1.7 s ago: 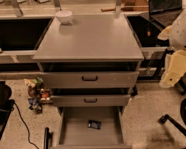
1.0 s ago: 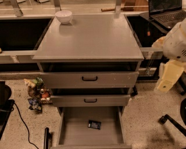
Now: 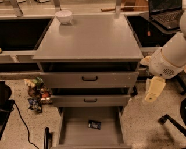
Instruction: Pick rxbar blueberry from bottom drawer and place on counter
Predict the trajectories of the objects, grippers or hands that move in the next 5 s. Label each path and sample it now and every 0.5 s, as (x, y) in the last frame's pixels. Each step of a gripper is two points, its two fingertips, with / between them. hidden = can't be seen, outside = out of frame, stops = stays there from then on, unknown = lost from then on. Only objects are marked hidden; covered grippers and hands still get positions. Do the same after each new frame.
robot gripper with yellow fingers: (141, 62)/(146, 102) (131, 74)/(137, 110) (123, 85)/(128, 118) (120, 87)/(125, 119) (115, 93)/(119, 123) (109, 101)/(112, 129) (106, 104)/(109, 131) (103, 105)/(105, 132) (99, 108)/(101, 134) (97, 110)/(98, 135) (95, 113)/(94, 136)

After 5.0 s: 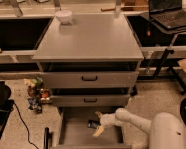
dark blue RXBAR snack bar: (95, 125) (95, 125) (95, 125) (95, 124) (95, 124) (94, 124) (94, 124) (95, 122) (94, 121) (93, 120) (91, 119)
robot gripper with yellow fingers: (95, 113)/(94, 136) (96, 114)/(95, 136) (97, 115)/(95, 137) (97, 115)/(95, 136) (98, 116)/(94, 135) (97, 116)/(94, 133) (96, 117)/(94, 128) (95, 118)/(94, 125) (94, 118)/(94, 124) (93, 116)/(93, 123) (92, 115)/(92, 122)

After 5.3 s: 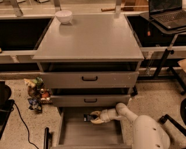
dark blue RXBAR snack bar: (91, 118) (92, 118) (96, 114) (93, 120) (92, 119) (93, 115) (94, 111) (96, 104) (95, 97) (95, 90) (95, 80)
robot gripper with yellow fingers: (91, 114)/(91, 121) (91, 114)/(92, 121) (96, 110)/(95, 118) (93, 115)/(92, 124) (92, 114)/(92, 123) (92, 110)/(93, 120) (93, 106)/(94, 116) (95, 98)/(96, 108) (94, 92)/(95, 102) (93, 84)/(95, 95) (93, 74)/(95, 85)

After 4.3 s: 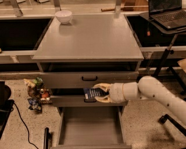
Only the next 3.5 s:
dark blue RXBAR snack bar: (95, 93) (95, 83) (95, 73) (97, 64) (101, 55) (106, 46) (112, 39) (116, 36)
robot gripper with yellow fingers: (93, 87)/(95, 98) (93, 77)/(95, 88) (93, 67)/(95, 79) (94, 57)/(97, 69) (100, 49)/(102, 61) (105, 40)/(106, 52) (111, 33)/(112, 45) (116, 30)/(115, 42)

